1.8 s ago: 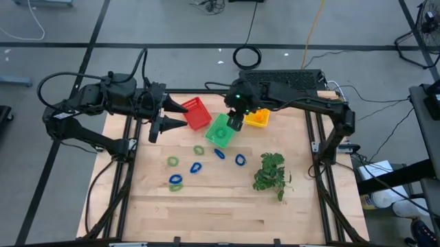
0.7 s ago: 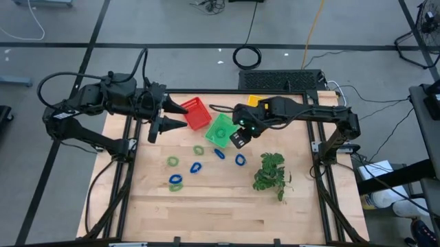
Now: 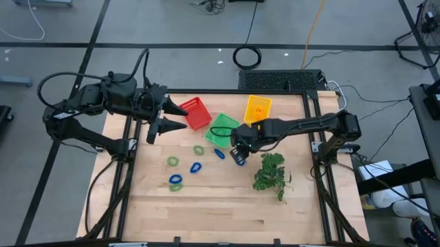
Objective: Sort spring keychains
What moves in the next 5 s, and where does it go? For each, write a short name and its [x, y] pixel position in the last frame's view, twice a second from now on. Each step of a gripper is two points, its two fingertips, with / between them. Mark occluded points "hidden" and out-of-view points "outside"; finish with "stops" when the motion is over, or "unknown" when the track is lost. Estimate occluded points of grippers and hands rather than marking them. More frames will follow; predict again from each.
blue spring keychain: [240, 160] [240, 160] hidden hidden hidden hidden hidden [239, 141] [232, 128] [227, 119] [223, 119]
robot's left gripper: [188, 114]/[187, 126] [188, 116]/[186, 127] [188, 117]/[186, 128] [187, 117]/[185, 129] [187, 117]/[185, 129] [187, 117]/[185, 129] [188, 115]/[186, 127] [188, 113]/[187, 124] [188, 112]/[187, 123] [188, 109]/[188, 119] [201, 111]/[204, 120]
robot's right gripper: [240, 152]/[247, 148] [238, 156]/[244, 152] [238, 160]/[243, 155] [239, 156]/[243, 150] [241, 155]/[245, 151] [243, 153]/[243, 152] [242, 149]/[242, 149] [242, 138]/[242, 138] [232, 121]/[232, 121] [228, 113]/[228, 113] [222, 113]/[222, 113]

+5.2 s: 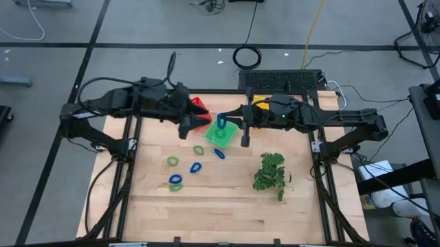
blue spring keychain: [221, 121] [221, 121] [220, 120] [215, 114] [203, 107] [191, 99] [186, 96] [189, 93] [190, 92] hidden hidden
robot's left gripper: [210, 112]/[212, 121] [221, 118]/[224, 125] [222, 124]/[222, 125] [217, 114]/[217, 114] [201, 104]/[201, 104] [190, 99]/[190, 99] [185, 97]/[185, 97] [190, 97]/[190, 97] [190, 101]/[190, 101] [197, 105]/[197, 105] [197, 116]/[197, 116]
robot's right gripper: [221, 114]/[221, 114] [221, 115]/[221, 115] [221, 116]/[221, 116] [225, 115]/[226, 108] [243, 121]/[244, 111] [253, 141]/[254, 133] [262, 156]/[261, 149] [274, 143]/[273, 136] [279, 135]/[280, 129] stops

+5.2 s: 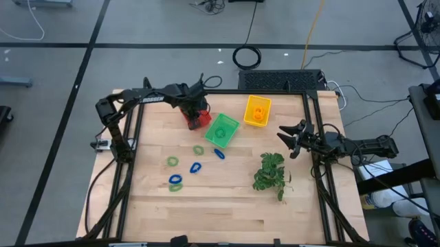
robot's left gripper: [197, 117]/[197, 118] [197, 114]/[199, 119] [193, 102]/[199, 115] [187, 127]/[193, 141] [166, 144]/[177, 156] [159, 149]/[171, 158] [162, 152]/[173, 160] [167, 154]/[176, 161] [172, 160]/[173, 160] stops

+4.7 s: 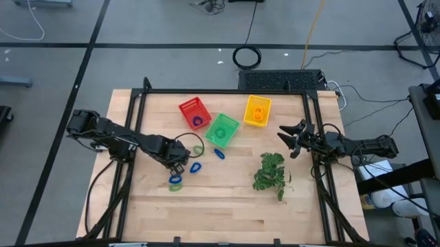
robot's left gripper: [171, 162]/[171, 162] [175, 161]/[175, 161] [186, 160]/[186, 160] [203, 151]/[203, 151] [208, 135]/[208, 135] [212, 127]/[212, 127] [216, 129]/[216, 129] [219, 130]/[219, 130] [218, 127]/[219, 133] [219, 126]/[222, 139] [220, 143]/[224, 155]

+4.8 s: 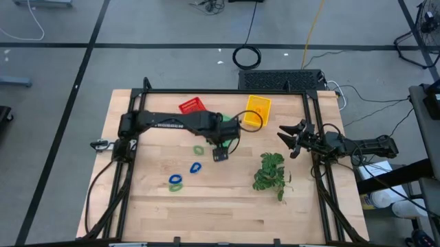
robot's left gripper: [221, 136]/[224, 149] [215, 149]/[221, 162] [209, 150]/[217, 160] [200, 149]/[208, 158] [200, 151]/[205, 158] [202, 154]/[203, 154] [199, 154]/[199, 154] [191, 154]/[191, 154] [183, 161]/[183, 161] [182, 169]/[182, 169] [196, 155]/[196, 155]

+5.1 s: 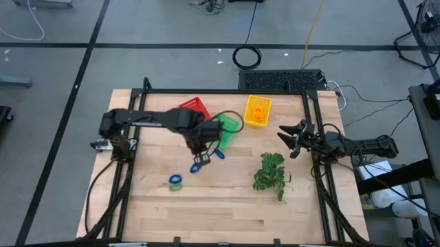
robot's left gripper: [199, 151]/[199, 151] [213, 130]/[213, 130] [217, 123]/[217, 123] [223, 126]/[223, 126] [223, 129]/[223, 129] [225, 130]/[226, 132] [224, 126]/[227, 135] [223, 123]/[228, 135] [224, 117]/[229, 130] [221, 119]/[226, 133] [215, 129]/[221, 143]

